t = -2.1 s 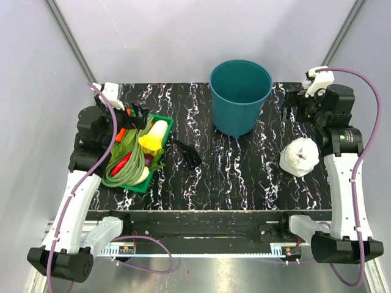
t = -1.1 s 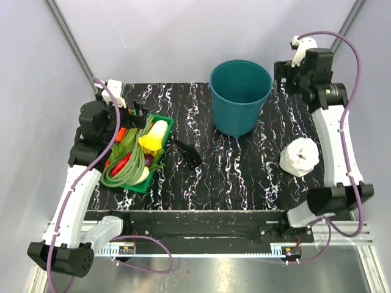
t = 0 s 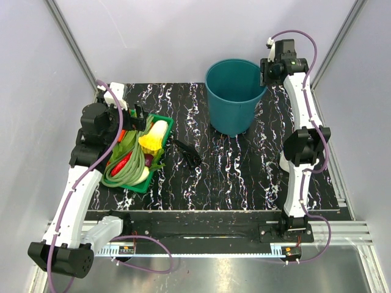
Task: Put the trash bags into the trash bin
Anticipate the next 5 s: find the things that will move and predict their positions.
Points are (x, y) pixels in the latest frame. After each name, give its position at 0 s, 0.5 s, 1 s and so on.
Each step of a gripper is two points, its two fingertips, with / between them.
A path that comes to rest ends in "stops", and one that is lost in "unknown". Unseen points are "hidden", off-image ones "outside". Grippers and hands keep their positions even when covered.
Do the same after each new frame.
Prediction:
teal trash bin: (235, 97) (242, 98) (260, 101) (269, 102) stops
black trash bag roll: (189, 153) (189, 153) (189, 153) (189, 153) (189, 153) (189, 153) (189, 153) (189, 153) (190, 153) (193, 152) (201, 149)
robot's left gripper: (124, 107)/(147, 112) (124, 108)/(147, 112) (124, 107)/(147, 113) (143, 116)/(162, 126) (139, 115)/(159, 126) (124, 124)/(145, 136) (115, 131)/(137, 141) (125, 134)/(144, 147) (154, 138)/(165, 157) (173, 145)/(178, 165) (177, 156)/(175, 177)
robot's right gripper: (261, 85)/(269, 84) (270, 87)/(278, 86) (300, 93)/(300, 93) (295, 93)/(310, 92) (276, 83)/(297, 77) (205, 135)/(217, 122) (183, 160)/(191, 147) (188, 142)/(188, 142) (206, 133)/(206, 133) (216, 130)/(216, 130) (231, 130)/(231, 130)

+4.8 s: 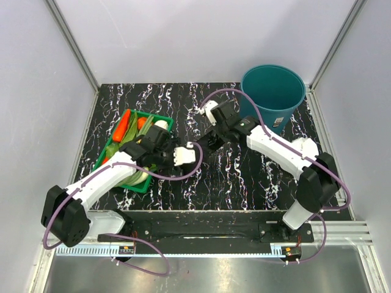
black trash bag roll: (199, 150) (205, 148) (209, 146) (213, 147) (219, 149) (223, 145) (226, 153) (228, 160) (230, 166) (229, 162) (225, 162)
robot's left gripper: (173, 153)/(174, 174) (182, 157)/(179, 176) (189, 152)/(185, 172) (186, 157)/(181, 176) (189, 158)/(184, 178) (196, 154)/(191, 174) (198, 159)/(193, 179) (203, 154)/(200, 173) (203, 147)/(206, 166) (195, 151)/(200, 168) (187, 150)/(192, 167)
robot's right gripper: (227, 133)/(227, 133) (234, 129)/(234, 129) (239, 120)/(239, 120) (249, 121)/(249, 121) (258, 120)/(258, 120) (257, 114)/(257, 114) (266, 134)/(266, 134) (273, 147)/(273, 147) (277, 146)/(277, 146) (285, 146)/(285, 146) (283, 154)/(283, 154)

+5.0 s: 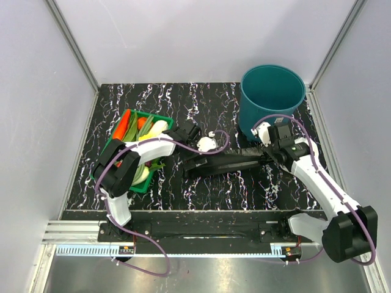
black trash bag roll: (224, 162) (223, 165) (223, 169) (223, 169) (227, 169) (227, 169) (227, 169) (227, 169) (229, 169) stops
robot's left gripper: (186, 150)/(192, 167) (183, 150)/(189, 167) (179, 154)/(185, 170) (179, 151)/(186, 167) (181, 147)/(188, 162) (178, 148)/(186, 162) (176, 150)/(185, 163) (176, 151)/(184, 164) stops
robot's right gripper: (283, 155)/(283, 155) (282, 160)/(282, 160) (281, 167)/(281, 167) (269, 162)/(277, 155) (253, 162)/(260, 156) (234, 164)/(239, 159) (237, 170)/(242, 165) (240, 170)/(244, 166) (247, 167)/(247, 166) (254, 163)/(254, 163) (260, 162)/(260, 162)

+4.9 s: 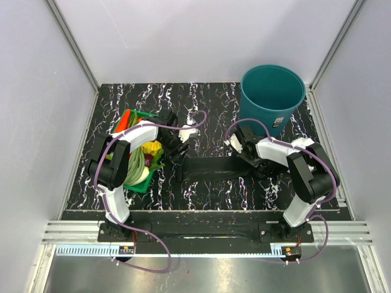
robot's left gripper: (176, 154)/(181, 164) (173, 153)/(178, 163) (177, 148)/(183, 158) (186, 149)/(192, 161) (181, 153)/(187, 165) (178, 151)/(183, 164) (168, 153)/(174, 166) (176, 150)/(181, 165) (176, 150)/(182, 166) (181, 155)/(184, 167) (183, 162)/(183, 162)
robot's right gripper: (259, 162)/(259, 162) (266, 162)/(266, 162) (254, 160)/(254, 160) (246, 161)/(246, 161) (249, 161)/(249, 161) (256, 161)/(256, 161) (258, 161)/(258, 161) (236, 156)/(241, 151) (230, 158)/(234, 153) (233, 166)/(238, 162) (231, 161)/(236, 157)

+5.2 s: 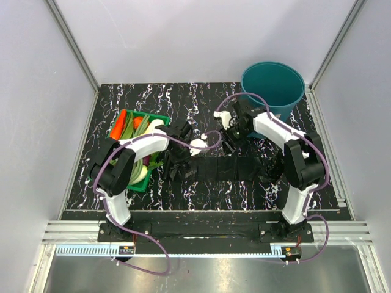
robot's left gripper: (182, 164)/(182, 164) (185, 156)/(185, 156) (184, 157)/(184, 157) (184, 158)/(184, 158) (184, 158)/(184, 158) (184, 158)/(185, 160) (188, 149)/(191, 163) (189, 147)/(192, 161) (192, 149)/(195, 163) (195, 147)/(197, 162) (196, 150)/(197, 156)
robot's right gripper: (224, 155)/(230, 151) (213, 152)/(218, 147) (205, 157)/(207, 151) (199, 161)/(201, 155) (202, 162)/(202, 162) (205, 164)/(205, 164) (207, 160)/(207, 160) (210, 160)/(210, 160) (210, 159)/(210, 159) stops

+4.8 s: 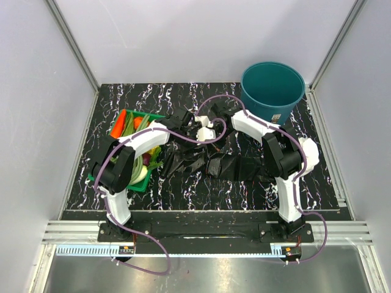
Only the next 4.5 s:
robot's left gripper: (196, 147)/(197, 159) (195, 155)/(195, 155) (195, 155)/(195, 155) (195, 154)/(195, 154) (193, 151)/(193, 151) (190, 153)/(190, 153) (193, 155)/(193, 155) stops
robot's right gripper: (209, 157)/(209, 157) (210, 157)/(210, 157) (211, 157)/(211, 157) (211, 157)/(211, 157) (213, 156)/(213, 156) (216, 157)/(219, 155) (208, 153)/(212, 149) (203, 156)/(206, 151) (202, 156)/(203, 153) (202, 156)/(202, 156)

